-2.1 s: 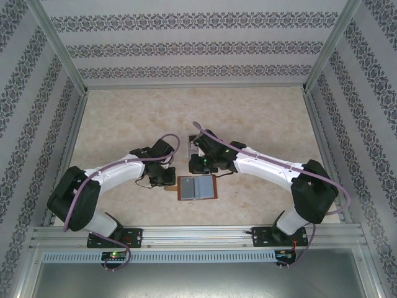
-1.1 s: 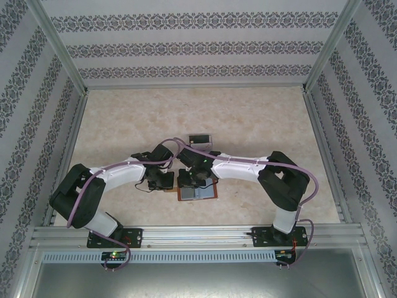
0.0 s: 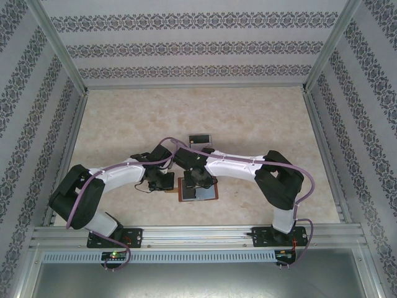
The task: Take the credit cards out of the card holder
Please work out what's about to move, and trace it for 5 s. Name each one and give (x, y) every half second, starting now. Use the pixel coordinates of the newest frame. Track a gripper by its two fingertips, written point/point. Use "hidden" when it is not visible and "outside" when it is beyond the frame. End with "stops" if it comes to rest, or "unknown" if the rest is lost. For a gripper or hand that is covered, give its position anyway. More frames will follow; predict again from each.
robot's left gripper: (171, 187)/(172, 187) (171, 187)/(172, 187) (171, 187)/(172, 187) (170, 187)/(171, 187) (177, 183)/(178, 183) (181, 186)/(181, 186) (182, 186)/(182, 186) (181, 186)/(181, 186) (180, 185)/(180, 185) (185, 183)/(185, 183) (187, 188)/(187, 188)
robot's right gripper: (191, 185)/(200, 184) (199, 183)/(201, 182) (205, 185)/(207, 185) (210, 186)/(216, 185) (204, 181)/(209, 180) (195, 182)/(198, 183) (191, 185)/(195, 185) (192, 184)/(197, 185) (195, 183)/(201, 184) stops

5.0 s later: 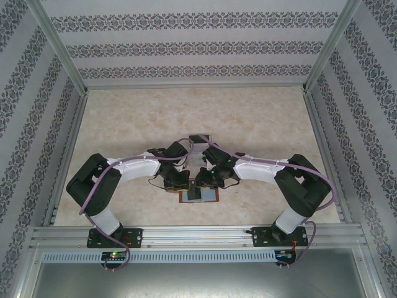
black credit card: (194, 189) (194, 189) (194, 189) (195, 189) (198, 189) (201, 189) (202, 189) (202, 190) (201, 190) (202, 188) (204, 184)
robot's left gripper: (187, 188)/(187, 188) (187, 188)/(187, 188) (187, 188)/(187, 188) (187, 188)/(187, 188) (186, 188)/(186, 188) (185, 187)/(185, 187) (185, 187)/(185, 187) (185, 184)/(186, 184) (184, 184)/(186, 184) (183, 185)/(185, 185) (177, 181)/(179, 181)
robot's right gripper: (197, 184)/(201, 185) (196, 185)/(200, 186) (196, 186)/(198, 187) (197, 185)/(197, 185) (203, 185)/(203, 185) (205, 185)/(205, 185) (205, 184)/(205, 184) (203, 184)/(204, 184) (201, 187)/(203, 187) (202, 186)/(203, 186) (205, 180)/(205, 180)

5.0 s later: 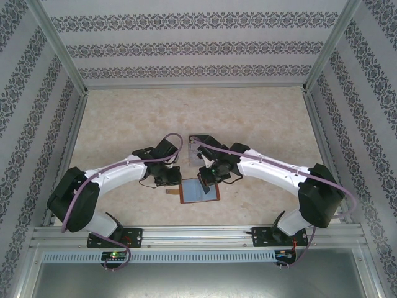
black credit card: (204, 184) (205, 172) (206, 155) (204, 144) (202, 141) stops
robot's left gripper: (178, 181)/(179, 181) (170, 181)/(171, 181) (166, 183)/(169, 183) (164, 183)/(167, 182) (163, 183)/(166, 183) (162, 185)/(165, 184) (161, 185)/(165, 184) (145, 170)/(165, 167) (127, 147)/(150, 147) (106, 147)/(128, 144) (114, 141)/(134, 139)
robot's right gripper: (205, 180)/(205, 180) (207, 172)/(207, 171) (209, 153)/(209, 153) (205, 134)/(205, 134) (203, 132)/(203, 132) (203, 135)/(203, 135) (202, 132)/(202, 129) (212, 135)/(217, 118) (231, 145)/(245, 129) (259, 142)/(280, 139) (261, 133)/(283, 133)

